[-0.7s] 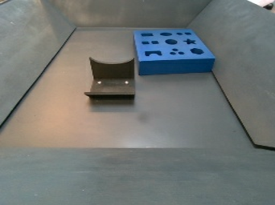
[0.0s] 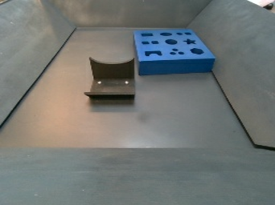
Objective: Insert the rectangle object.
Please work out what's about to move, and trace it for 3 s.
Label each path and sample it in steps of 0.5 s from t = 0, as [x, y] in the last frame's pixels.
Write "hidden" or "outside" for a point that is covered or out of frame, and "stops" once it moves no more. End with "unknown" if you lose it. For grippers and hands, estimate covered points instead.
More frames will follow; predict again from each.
light blue rectangular block: hidden hidden [158, 3] [152, 9] [147, 15] [146, 18] [149, 20]

